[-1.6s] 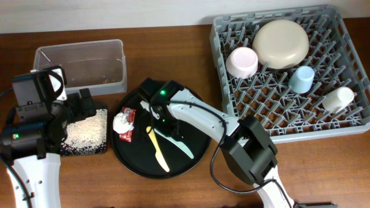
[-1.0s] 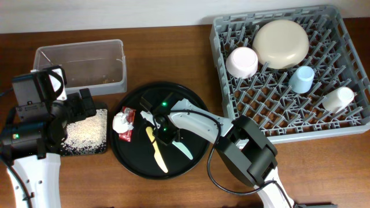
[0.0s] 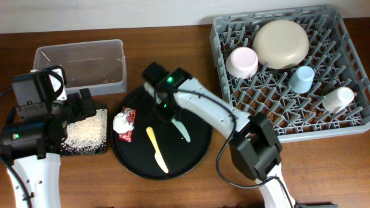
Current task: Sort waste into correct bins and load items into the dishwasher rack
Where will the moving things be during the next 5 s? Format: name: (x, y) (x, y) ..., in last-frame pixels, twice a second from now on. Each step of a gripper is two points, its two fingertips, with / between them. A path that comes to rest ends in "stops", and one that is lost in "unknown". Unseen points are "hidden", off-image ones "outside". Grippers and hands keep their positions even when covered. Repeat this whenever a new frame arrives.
mint green plastic knife: (176, 122) (208, 104) (240, 86) hidden hidden hidden hidden hidden hidden hidden hidden
yellow plastic knife: (157, 150) (157, 150) (157, 150) (157, 150) (157, 150) (157, 150) (162, 149) (165, 149) (167, 148) (169, 148) (174, 139)
robot's right gripper: (167, 115)/(170, 113) (209, 70)/(213, 70) (237, 73)/(241, 73) (226, 88)/(238, 86) (192, 93)/(206, 86) (153, 143)/(164, 135) (157, 143)/(163, 139) (163, 140)/(167, 137) (157, 135)/(165, 130) (164, 142)/(168, 140) (167, 136)/(169, 134)

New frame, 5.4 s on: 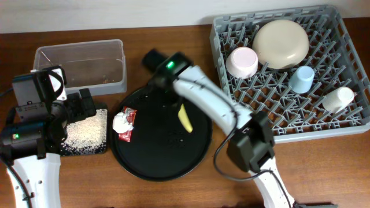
yellow plastic knife: (181, 110) (231, 79) (240, 87) (236, 101) stops
crumpled white tissue: (123, 123) (123, 123) (123, 123) (123, 123) (123, 123) (123, 123) (123, 123) (123, 123) (123, 123) (123, 128) (116, 77)
robot's left gripper: (52, 107)/(88, 98) (52, 107)/(88, 98) (52, 107)/(88, 98) (52, 107)/(88, 98) (52, 107)/(88, 98) (55, 102)/(90, 93) (74, 82)/(106, 77) (105, 101)/(132, 99) (111, 112)/(131, 112) (123, 121)/(125, 121) (114, 68)/(114, 68)
robot's right gripper: (178, 100)/(181, 99) (232, 68)/(235, 67) (237, 79)/(240, 79) (227, 86)/(239, 84) (214, 53)/(231, 50) (236, 51)/(276, 45) (287, 90)/(335, 90) (295, 104)/(335, 111) (277, 104)/(315, 110) (265, 101)/(303, 104) (265, 101)/(302, 104)

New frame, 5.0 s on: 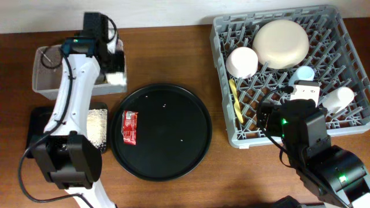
crumpled white tissue: (116, 77) (102, 64) hidden (101, 61) (101, 61) hidden (101, 61) hidden (101, 61) stops
red wrapper: (130, 128) (130, 128) (130, 128) (130, 129) (131, 132) hidden (104, 66) hidden (113, 73) stops
robot's left gripper: (114, 68)/(114, 68) (84, 56)/(106, 54) (106, 89)/(124, 88) (118, 124)/(134, 123) (130, 129)/(130, 129) (119, 87)/(119, 87) (79, 55)/(88, 53) (109, 74)/(112, 73) (96, 84)/(121, 84) (65, 86)/(108, 84) (67, 96)/(109, 95)
robot's right gripper: (265, 101)/(302, 104) (262, 103)/(299, 106) (262, 103)/(299, 106) (262, 103)/(299, 106) (262, 104)/(299, 106) (262, 104)/(299, 106) (261, 105)/(298, 107) (260, 104)/(297, 107) (258, 89)/(294, 92) (245, 81)/(280, 81) (249, 88)/(287, 79)

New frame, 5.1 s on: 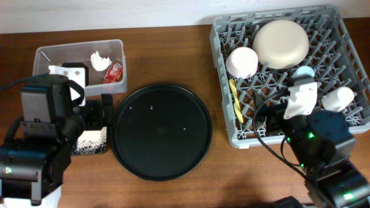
robot's left gripper: (67, 99)/(109, 98) (69, 115)/(110, 115) (69, 116)/(110, 115) (69, 116)/(110, 115) (58, 102)/(100, 98) (72, 123)/(110, 121) (90, 131)/(123, 130) (93, 133)/(126, 133) stops
robot's right gripper: (254, 91)/(292, 83) (250, 126)/(281, 121) stops

